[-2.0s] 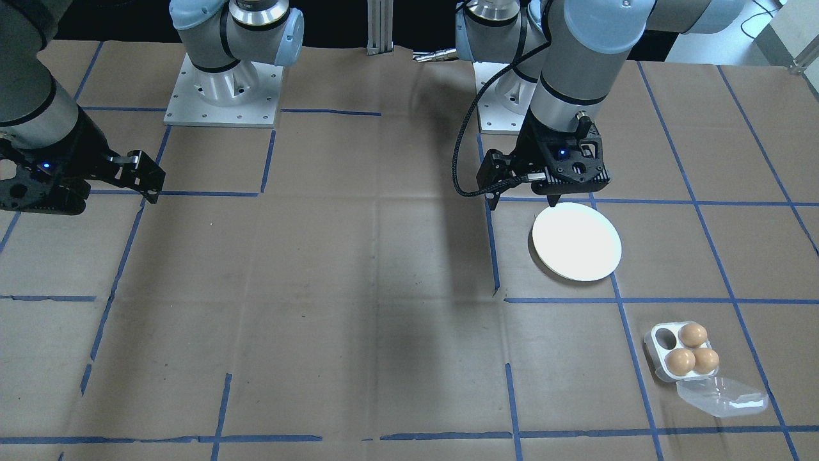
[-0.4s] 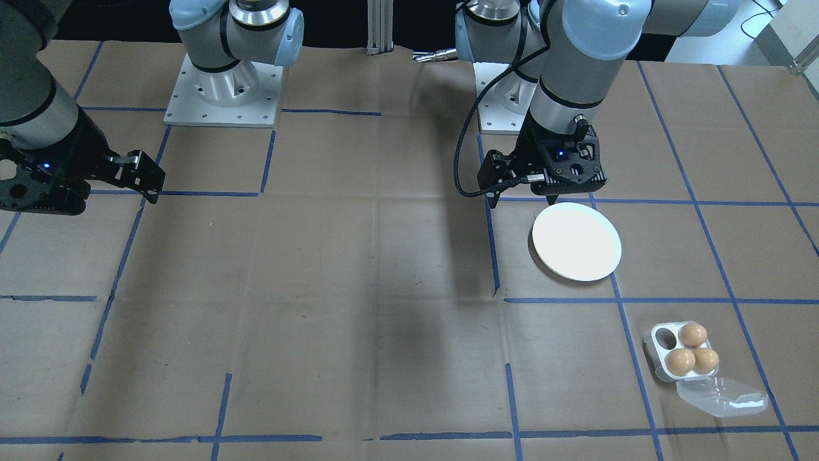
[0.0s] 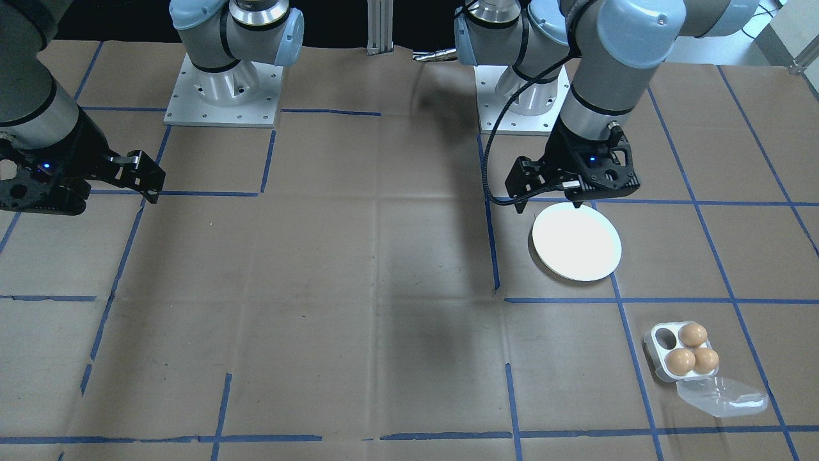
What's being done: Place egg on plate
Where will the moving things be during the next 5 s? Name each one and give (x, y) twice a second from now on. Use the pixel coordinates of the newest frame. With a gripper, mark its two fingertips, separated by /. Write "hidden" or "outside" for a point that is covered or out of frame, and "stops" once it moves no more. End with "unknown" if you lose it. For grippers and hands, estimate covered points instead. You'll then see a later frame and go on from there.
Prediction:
brown egg: (694, 334) (694, 334) (694, 334) (694, 334) (694, 334) (694, 334) (694, 334) (696, 334) (698, 334) (698, 329) (688, 309)
robot's left gripper: (577, 205)/(524, 210) (665, 229)/(615, 236) (714, 269)/(673, 281) (727, 297)/(689, 310) (717, 316)/(677, 326) (713, 327)/(675, 336) (711, 331)/(679, 339) (706, 334)/(684, 339) (703, 334)/(689, 337) (705, 333)/(694, 335) (697, 313)/(688, 314)

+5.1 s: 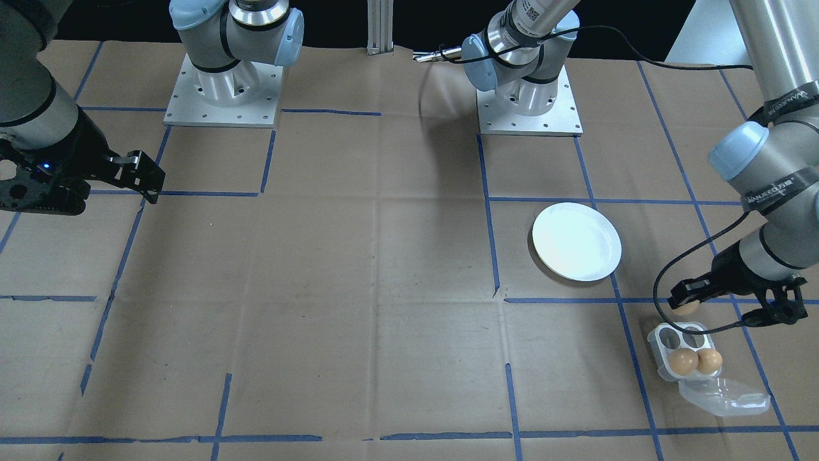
brown egg: (686, 305) (644, 281) (602, 258) (583, 251) (576, 253) (566, 257) (559, 260) stops
robot's left gripper: (687, 303)/(679, 305) (622, 257)/(614, 258) (612, 227)/(579, 234) (651, 257)/(615, 265) (703, 319)/(660, 313) (718, 349)/(674, 319) (722, 358)/(686, 316) (724, 365)/(691, 322) (720, 370)/(690, 325) (721, 372)/(691, 327) (723, 376)/(693, 331)

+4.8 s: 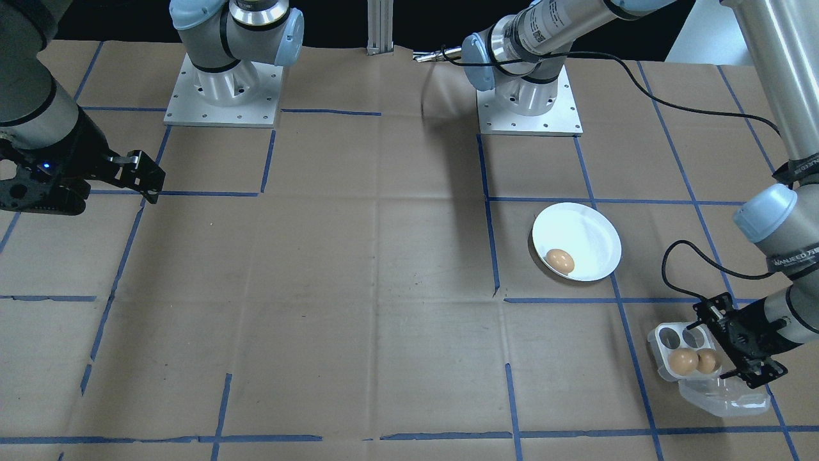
brown egg: (708, 361) (708, 361) (708, 362) (709, 362) (712, 355) (718, 339) (703, 309) (653, 275) (597, 249) (592, 249) (598, 254)
robot's left gripper: (723, 374)/(693, 330) (721, 377)/(692, 336) (718, 377)/(697, 345) (715, 375)/(700, 353) (708, 364)/(707, 361) (722, 347)/(721, 346) (709, 313)/(708, 312) (644, 266)/(641, 263) (613, 259)/(583, 226) (600, 267)/(569, 233) (639, 288)/(601, 259)

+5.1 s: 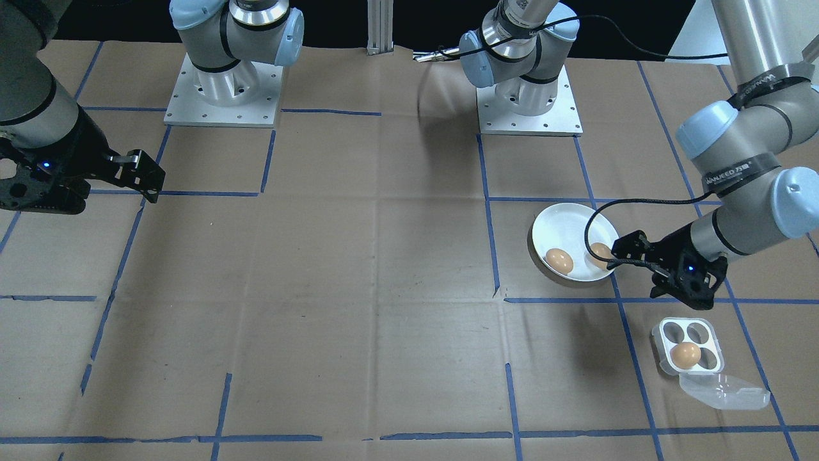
brown egg: (686, 355) (686, 355) (688, 355) (690, 356) (690, 357) (690, 357) (690, 356) (681, 341) (652, 291) (623, 252) (595, 246)
robot's left gripper: (654, 295)/(614, 270) (701, 321)/(658, 318) (707, 331)/(669, 341) (718, 345)/(679, 354) (713, 358)/(675, 363) (700, 359)/(677, 361) (689, 355)/(682, 356) (694, 351)/(688, 352) (682, 318)/(678, 318) (617, 233)/(612, 233) (614, 217)/(585, 221)

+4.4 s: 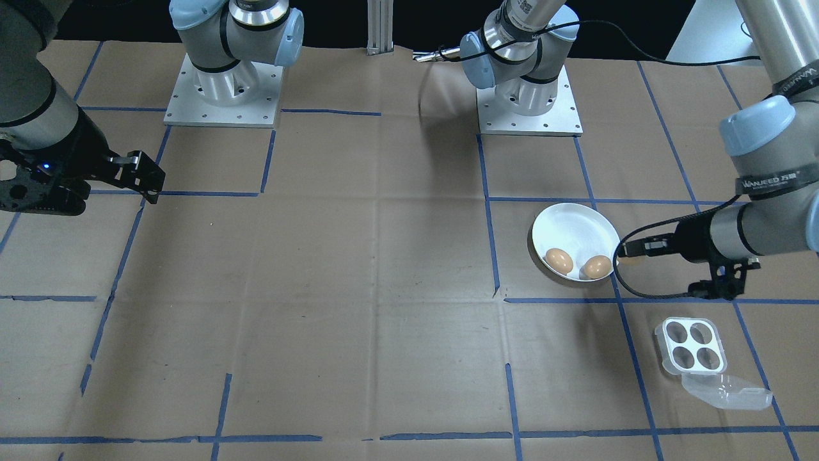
brown egg: (630, 254) (602, 247) (574, 241) (548, 236) (559, 238) (560, 238) (556, 236) (551, 236) (546, 236) stops
robot's left gripper: (631, 251)/(627, 251) (608, 213)/(585, 216) (623, 226)/(588, 231) (644, 237)/(606, 242) (670, 250)/(619, 251) (612, 242)/(551, 244) (576, 232)/(511, 232) (582, 225)/(518, 224) (591, 217)/(531, 217) (585, 217)/(526, 214) (591, 215)/(534, 213)

